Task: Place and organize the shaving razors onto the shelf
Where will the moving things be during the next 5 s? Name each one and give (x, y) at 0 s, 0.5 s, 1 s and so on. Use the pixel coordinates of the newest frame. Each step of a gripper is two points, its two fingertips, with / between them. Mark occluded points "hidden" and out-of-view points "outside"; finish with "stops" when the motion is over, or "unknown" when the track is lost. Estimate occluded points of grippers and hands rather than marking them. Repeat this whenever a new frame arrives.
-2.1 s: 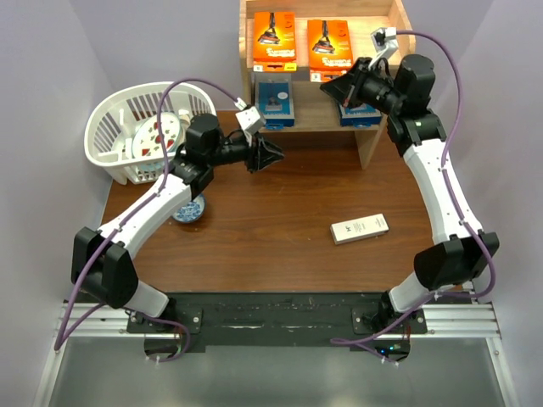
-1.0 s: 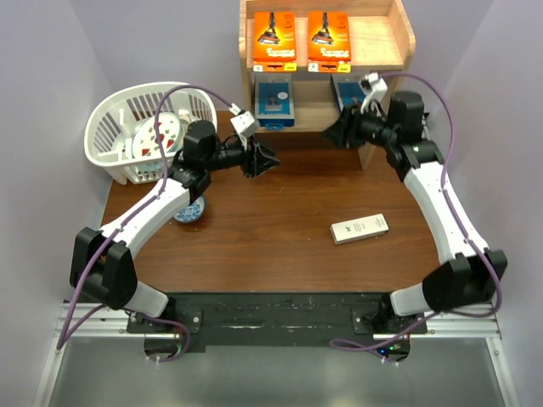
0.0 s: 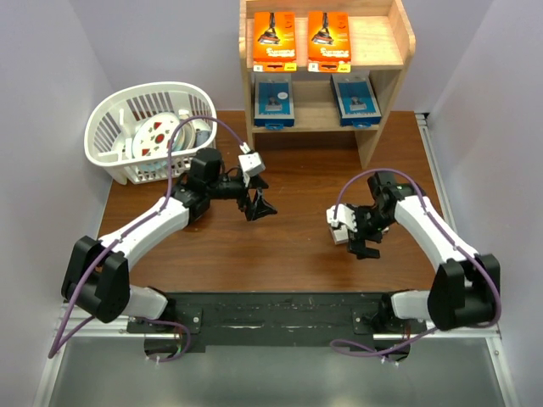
white razor box: (360, 229) (354, 223) (351, 215) (350, 212) (338, 219) (322, 227) (318, 225) (306, 218) (301, 214) (299, 214) (311, 183)
robot's left gripper: (269, 187)/(277, 210) (268, 192)/(276, 214) (268, 191)/(277, 213) (271, 189)/(280, 209) (269, 186)/(278, 206) (262, 183)/(273, 199) (286, 222)/(286, 222) (298, 227)/(298, 227) (281, 211)/(286, 216) (261, 205)/(269, 214) (249, 197)/(258, 205)
robot's right gripper: (357, 258)/(354, 230) (353, 239)/(347, 214) (348, 225)/(344, 201) (341, 221)/(342, 199) (334, 227)/(327, 212) (336, 229)/(317, 208) (328, 232)/(330, 226) (312, 215)/(316, 208) (306, 216)/(321, 198) (291, 227)/(305, 209) (299, 217)/(309, 205)

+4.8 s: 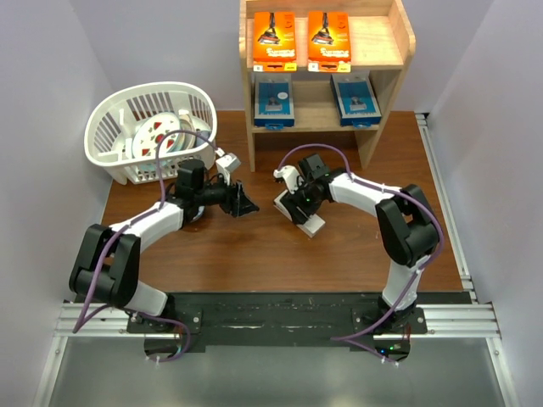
white razor box: (300, 214) (325, 146) (350, 78) (375, 38) (385, 33) (376, 33) (373, 37) (376, 37) stops
robot's left gripper: (250, 199)/(258, 207) (250, 194)/(259, 202) (253, 191)/(261, 198) (253, 191)/(261, 198) (253, 193)/(261, 200) (253, 193)/(261, 200) (253, 192)/(261, 200) (253, 192)/(261, 199) (254, 191)/(262, 199) (252, 189)/(263, 200) (247, 157)/(263, 172)
robot's right gripper: (295, 221)/(305, 209) (299, 167)/(312, 151) (350, 65)/(375, 57) (368, 35)/(394, 30) (373, 30)/(397, 27) (363, 31)/(390, 29) (364, 29)/(393, 29) (368, 38)/(389, 39) (366, 36)/(391, 39) (380, 26)/(420, 29) (344, 138)/(377, 132)

